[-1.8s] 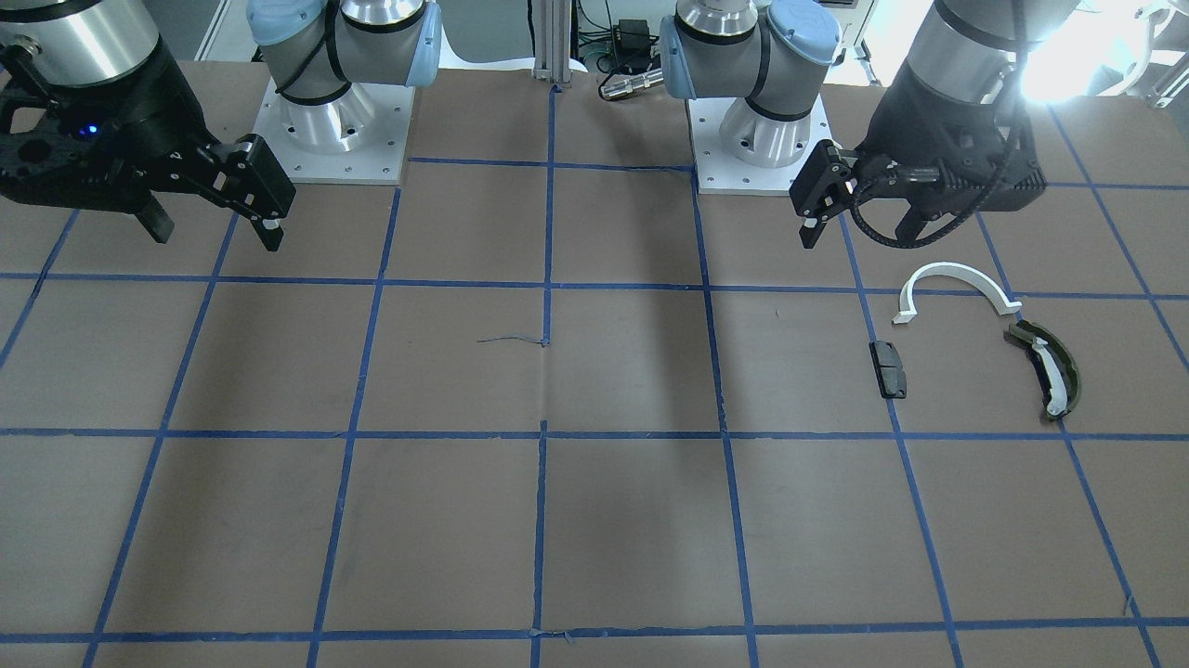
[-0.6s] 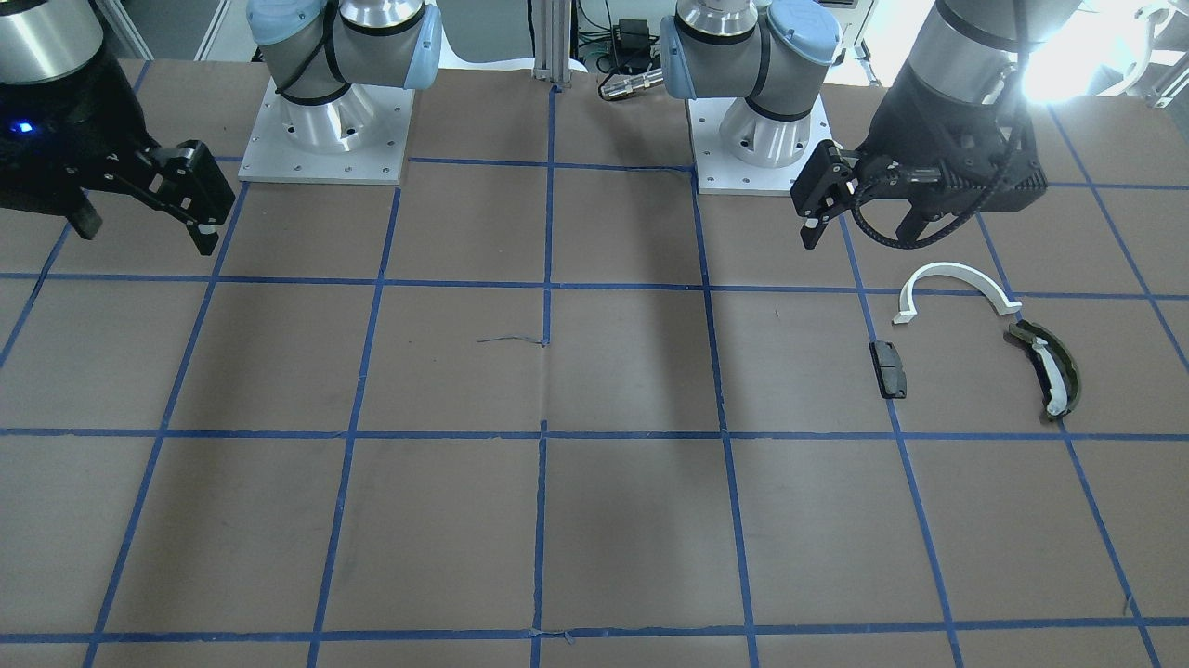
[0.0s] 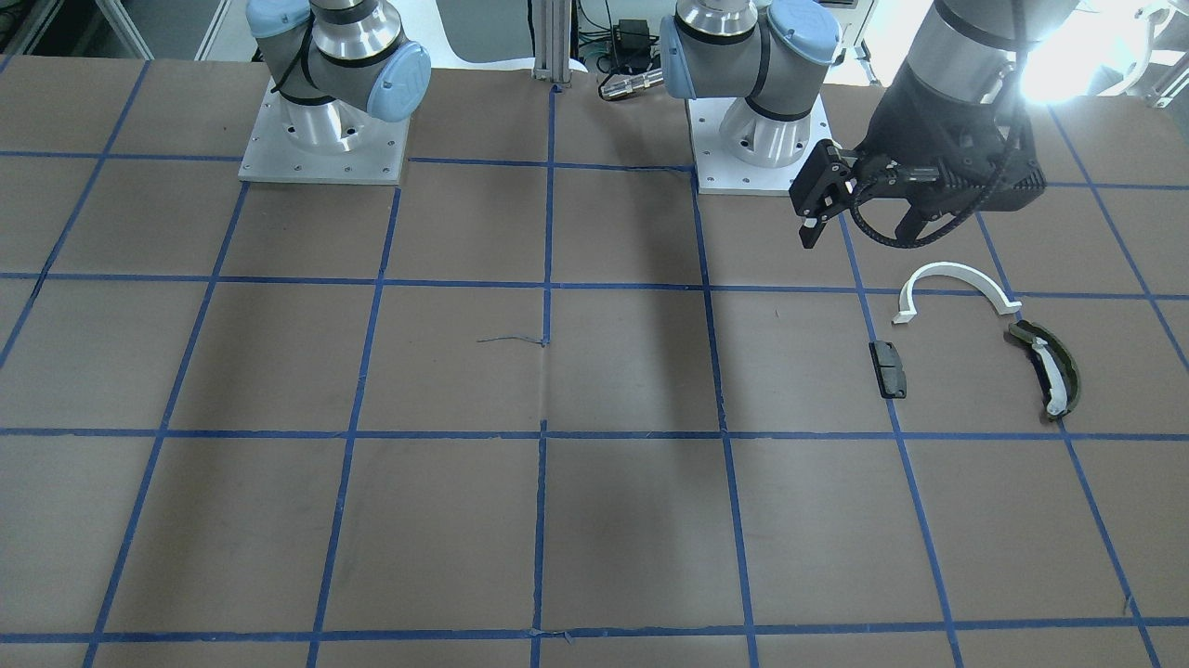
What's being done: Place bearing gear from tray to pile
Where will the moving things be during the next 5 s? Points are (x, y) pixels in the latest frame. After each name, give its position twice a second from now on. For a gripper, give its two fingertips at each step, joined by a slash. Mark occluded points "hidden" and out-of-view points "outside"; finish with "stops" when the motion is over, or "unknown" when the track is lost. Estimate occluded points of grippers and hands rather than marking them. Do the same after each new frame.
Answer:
robot's right gripper: outside outside outside outside outside outside outside outside (102, 448)/(78, 450) (398, 459)/(378, 458) (534, 440)/(516, 438)

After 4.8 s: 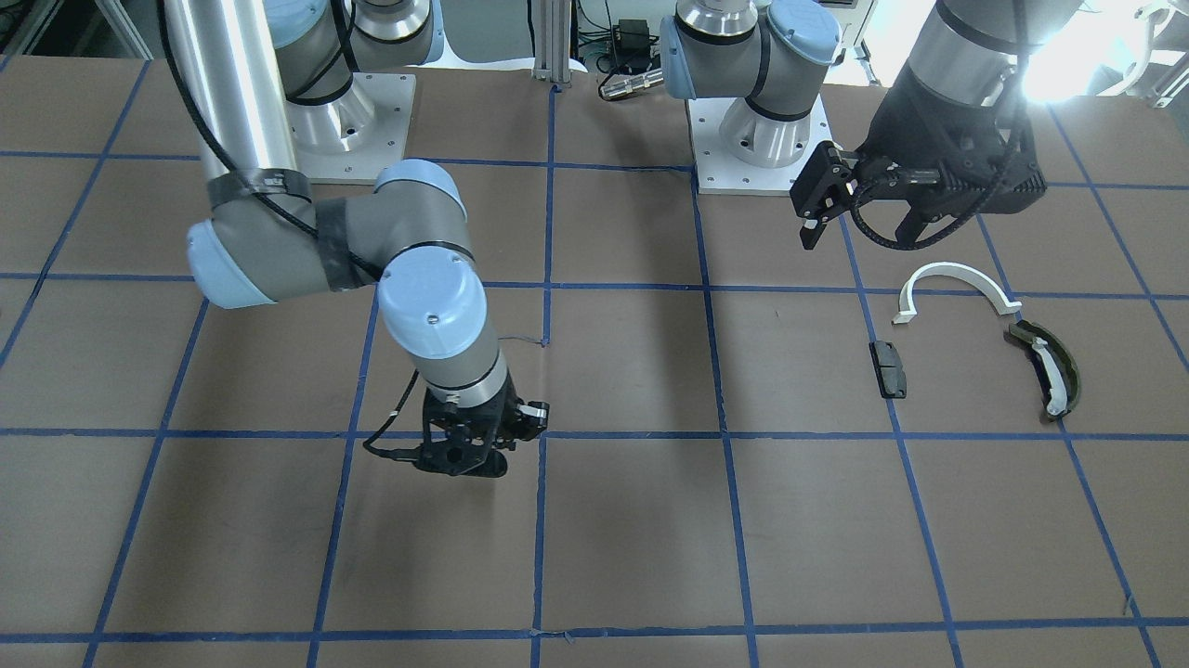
robot's left gripper: (894, 244)/(807, 244) (894, 244)/(807, 244) (883, 262)/(797, 263) (738, 357)/(659, 354) (625, 423)/(550, 423) (578, 456)/(509, 456) (574, 450)/(508, 450) (580, 437)/(518, 437) (569, 447)/(522, 447) (561, 449)/(530, 449) (564, 451)/(546, 451)
robot's right gripper: (507, 443)/(489, 441) (551, 437)/(531, 435) (462, 467)/(389, 459) (178, 448)/(91, 441) outside outside outside outside outside outside outside

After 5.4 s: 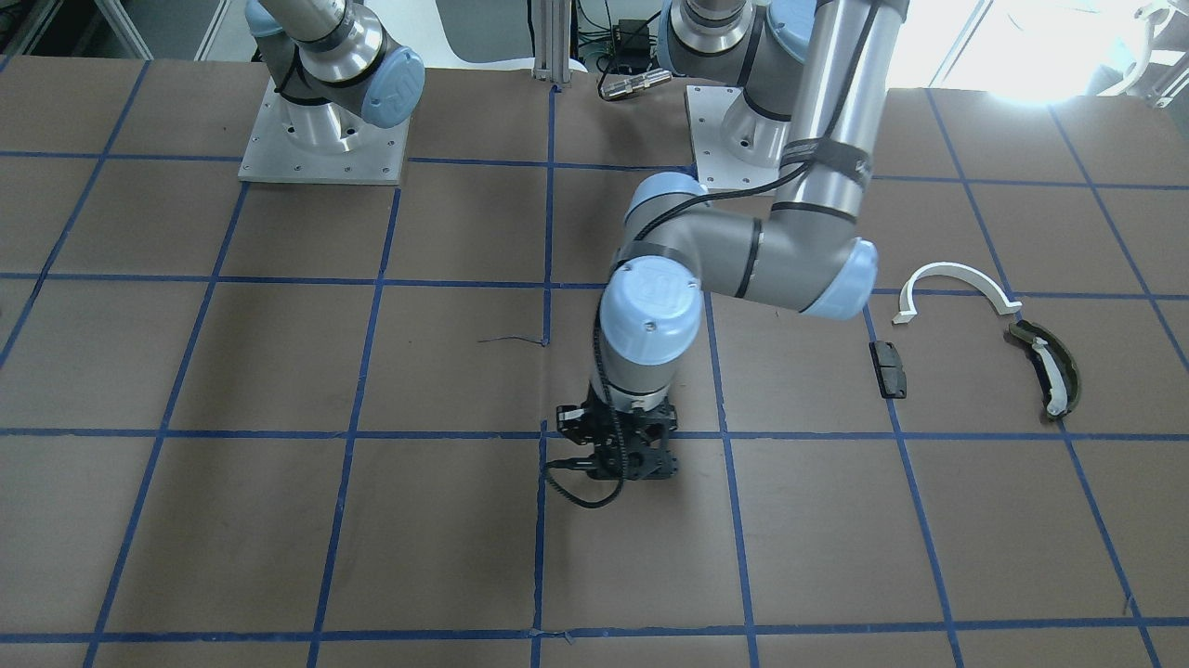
robot's left gripper: (657, 442)/(639, 442) (885, 411)/(867, 410) (997, 372)/(981, 370) (986, 369)/(971, 367) (1010, 379)/(961, 375) (908, 408)/(850, 407) (732, 413)/(673, 416) (614, 419)/(557, 426) (579, 417)/(525, 422) (570, 419)/(526, 423) (567, 423)/(528, 427)
robot's right gripper: (12, 413)/outside (318, 419)/(299, 418) (522, 415)/(505, 412) (555, 429)/(518, 424) (488, 404)/(408, 396) (372, 286)/(275, 281) (337, 234)/(238, 235) (340, 229)/(242, 231) (338, 229)/(241, 231) (339, 231)/(241, 233) (335, 238)/(237, 239)

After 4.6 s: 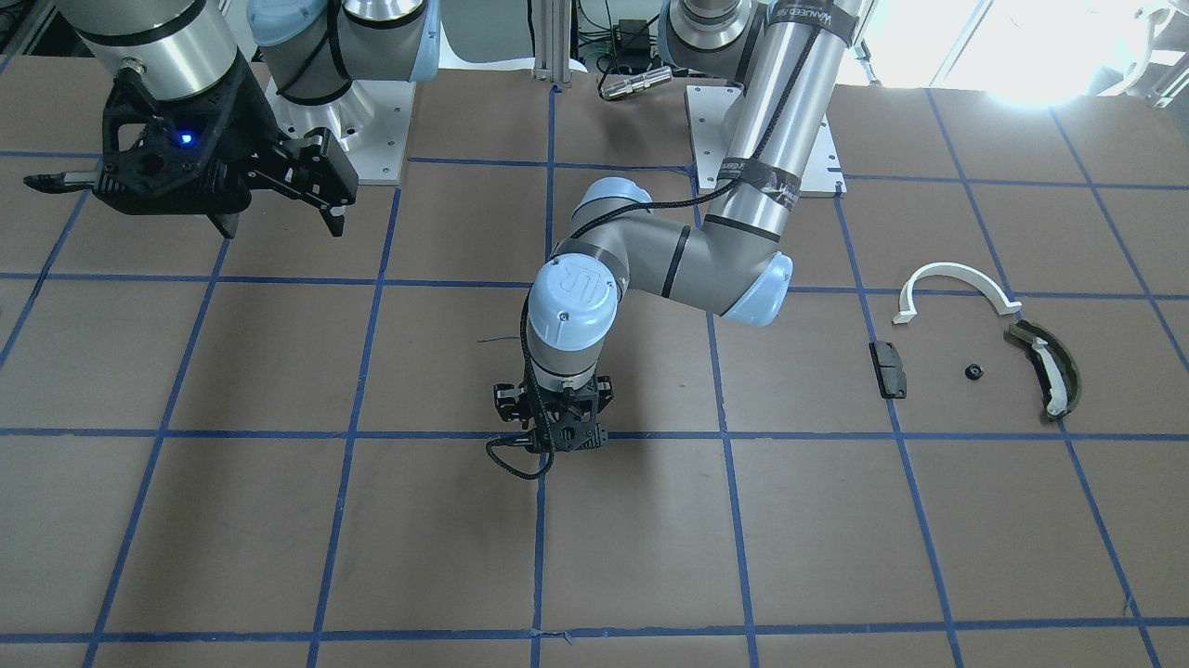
robot's left gripper: (570, 420)/(526, 424) (566, 424)/(529, 427) (558, 425)/(540, 426) (626, 424)/(607, 424) (787, 403)/(769, 403) (895, 385)/(878, 385) (940, 373)/(924, 373) (955, 355)/(939, 355) (956, 365)/(937, 365) (998, 387)/(941, 384) (945, 371)/(867, 367)

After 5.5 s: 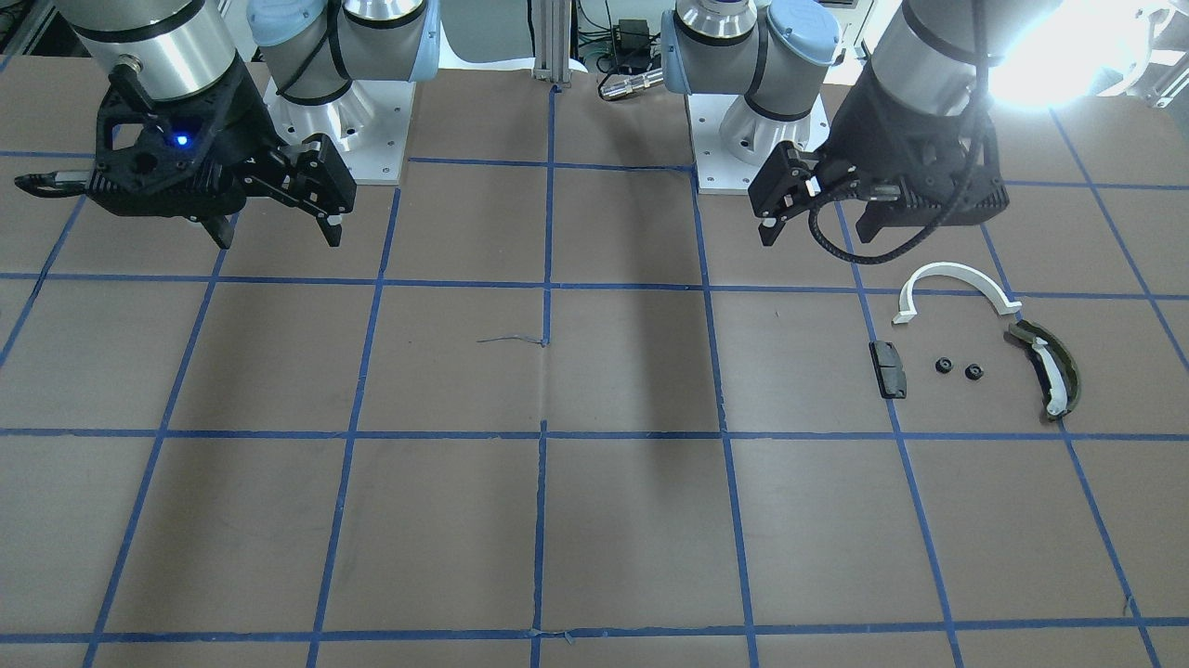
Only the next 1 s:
robot's left gripper: (857, 241)/(769, 243) (867, 219)/(777, 220) (906, 244)/(812, 246)

